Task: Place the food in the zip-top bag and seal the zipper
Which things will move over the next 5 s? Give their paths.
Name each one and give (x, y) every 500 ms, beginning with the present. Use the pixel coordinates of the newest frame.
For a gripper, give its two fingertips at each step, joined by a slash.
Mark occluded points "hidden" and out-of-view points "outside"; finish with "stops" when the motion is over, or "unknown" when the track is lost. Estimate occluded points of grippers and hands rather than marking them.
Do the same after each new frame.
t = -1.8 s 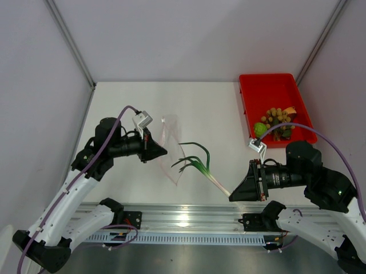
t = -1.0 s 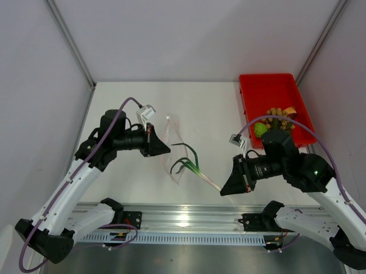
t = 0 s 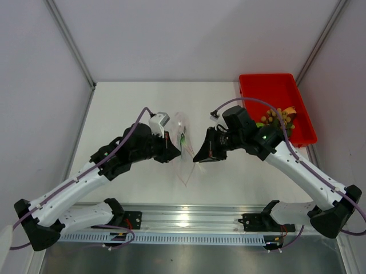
clear zip-top bag: (182, 147) (189, 144) (198, 149) (202, 162) (197, 161) (187, 157) (181, 154) (185, 151) (185, 152) stops
green onion: (187, 148) hidden (196, 147) (196, 180) (190, 178) (179, 170) (172, 165) stops
bunch of yellow longans: (278, 121) (278, 121) (278, 121) (278, 121) (278, 121) (278, 121) (278, 121) (277, 119) (270, 106) (268, 109) (267, 110)
robot's left gripper: (180, 153)/(180, 153) (190, 151)/(190, 151) (191, 153)/(191, 153) (192, 148)/(192, 148) (186, 142)/(186, 142) (177, 137)/(177, 137) (186, 138)/(186, 138) (194, 135)/(194, 135) (196, 137)/(196, 137) (196, 141)/(196, 141) (196, 141)/(196, 141)
robot's right gripper: (195, 160)/(195, 160) (187, 160)/(187, 160) (192, 161)/(207, 157) (197, 156)/(210, 150) (221, 125)/(236, 125) (269, 124)/(283, 132) (273, 127)/(284, 134) (273, 129)/(281, 134) (267, 89)/(279, 96) (278, 108)/(289, 116) (277, 126)/(289, 133)

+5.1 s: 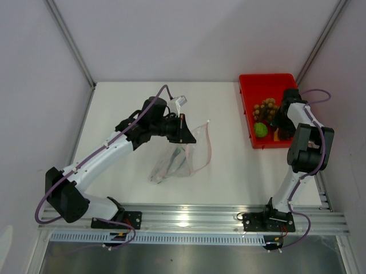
clear zip-top bag: (184, 155) (184, 155) (183, 155) (183, 155) (182, 155) (180, 156) (177, 153) (174, 151) (173, 151) (173, 155) (174, 158)
green onion: (171, 163) (171, 163) (171, 163) (170, 163) (169, 163) (165, 163) (164, 161) (164, 159) (164, 159) (161, 162) (158, 166)
orange and dark red meat slice: (285, 123) (285, 123) (285, 124) (285, 122) (279, 113) (259, 102) (224, 131) (210, 156) (205, 161) (190, 159) (176, 166)
robot's left gripper: (196, 141)/(196, 141) (196, 142)/(196, 142) (196, 142)/(196, 142) (196, 142)/(196, 142) (196, 143)/(196, 143) (195, 144)/(195, 144) (192, 139)/(192, 139) (186, 133)/(186, 133) (184, 135)/(184, 135) stops
robot's right gripper: (277, 131)/(290, 137) (273, 131)/(287, 136) (279, 132)/(281, 133) (281, 126)/(282, 126) (282, 115)/(283, 115) (253, 110)/(254, 111) (215, 142)/(215, 143) (214, 158)/(215, 159) (211, 165)/(212, 167) (194, 145)/(194, 147) (202, 123)/(208, 139)

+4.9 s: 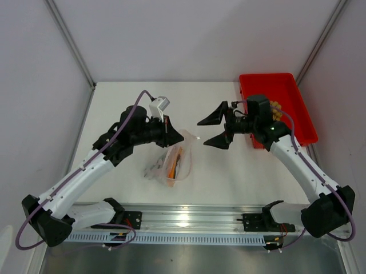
clear zip-top bag: (174, 159) (177, 155) (180, 152) (183, 152) (188, 153) stops
green onion: (157, 166) (161, 167) (165, 167) (171, 170) (179, 179) (183, 183) (177, 172) (177, 168) stops
orange and dark red meat slice: (175, 166) (179, 164) (182, 162) (185, 164) (188, 168) (190, 169) (186, 162) stops
bunch of yellow longans: (268, 114) hidden hidden (268, 114) (268, 114) (268, 114) (268, 114) (268, 114) (267, 113) (267, 111) (266, 102)
robot's left gripper: (183, 138)/(183, 138) (185, 134)/(185, 134) (187, 132)/(187, 132) (188, 131)/(188, 131) (185, 132)/(185, 132) (186, 138)/(186, 138) (188, 131)/(188, 131) (189, 130)/(189, 130) (191, 132)/(191, 132) stops
robot's right gripper: (198, 125)/(203, 142) (226, 119)/(242, 129) (214, 135)/(229, 139) (189, 160)/(202, 160) (190, 144)/(190, 144) (201, 150)/(201, 150) (209, 121)/(224, 123) (251, 105)/(267, 115) (257, 109)/(269, 119) (263, 113)/(266, 115) (264, 109)/(264, 109)

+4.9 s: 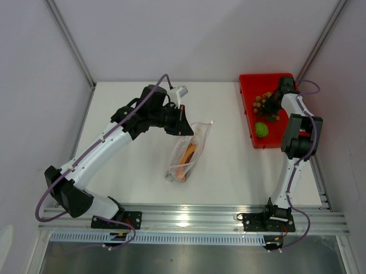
green onion: (176, 170) (176, 170) (175, 170) (177, 172) (178, 172) (175, 169) (173, 166) (174, 164) (179, 162) (179, 160) (179, 158)
orange and dark red meat slice: (187, 162) (188, 162) (189, 161) (189, 162) (189, 163) (188, 164) (186, 161) (188, 160) (195, 159) stops
bunch of yellow longans: (266, 107) (261, 80) (219, 108) (196, 131) (196, 130) (199, 147) (196, 144) (197, 145) (201, 145) (203, 149) (204, 148)
robot's right gripper: (264, 111)/(264, 111) (260, 90)/(260, 90) (219, 119)/(219, 119) (196, 143)/(196, 143) (194, 141)/(194, 141) (198, 158)/(198, 158) (197, 155)/(197, 155) (203, 154)/(203, 154) (210, 150)/(210, 150) (215, 148)/(215, 148) (218, 155)/(218, 155)

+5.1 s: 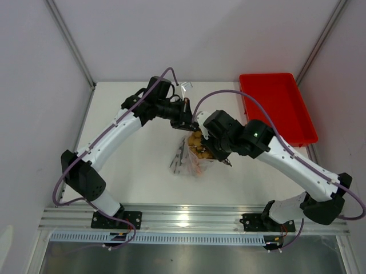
green onion: (179, 158) (178, 159) (177, 168) (177, 168) (177, 167) (176, 166) (176, 165) (175, 163) (174, 161) (175, 161) (179, 163)
robot's right gripper: (214, 153)/(214, 153) (208, 152)/(220, 144) (210, 144)/(225, 138) (221, 158)/(235, 155) (227, 151)/(238, 151) (225, 151)/(229, 152) (225, 155)/(230, 155) (225, 158)/(230, 159) (226, 159)/(226, 159) (210, 145)/(210, 145) (204, 143)/(217, 141)

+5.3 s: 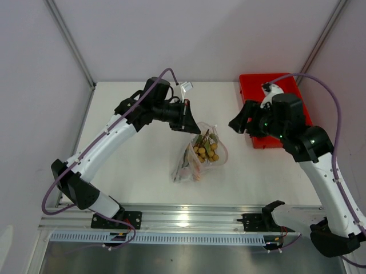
clear zip-top bag: (200, 152) (199, 151) (199, 151) (199, 151) (199, 151) (199, 152) (198, 152) (198, 153) (197, 153) (203, 156) (210, 159)
green onion: (183, 164) (183, 164) (183, 164) (183, 164) (183, 164) (182, 164) (182, 164) (181, 163) (180, 163) (202, 178) (222, 192)
orange and dark red meat slice: (196, 164) (196, 163) (196, 163) (196, 163) (196, 163) (196, 164) (195, 164) (194, 163) (193, 163) (208, 167) (221, 171)
round green fruit: hidden hidden (261, 130) (260, 130) (261, 133) (243, 116) (212, 134) (205, 152) (201, 164) (204, 167) (206, 171)
robot's left gripper: (200, 132)/(200, 132) (196, 127)/(196, 127) (196, 129)/(196, 129) (196, 130)/(196, 130) (197, 130)/(197, 130) (197, 131)/(197, 131) (197, 133)/(197, 133) (197, 133)/(197, 133) (197, 133)/(197, 133) (193, 135)/(193, 135) (194, 142)/(194, 142)
robot's right gripper: (229, 124)/(243, 126) (255, 128)/(271, 136) (255, 128)/(272, 136) (254, 122)/(268, 129) (254, 133)/(267, 139) (244, 107)/(258, 111) (203, 138)/(216, 134) (197, 146)/(215, 141) (213, 149)/(225, 148) (216, 149)/(216, 149) (205, 147)/(205, 147)

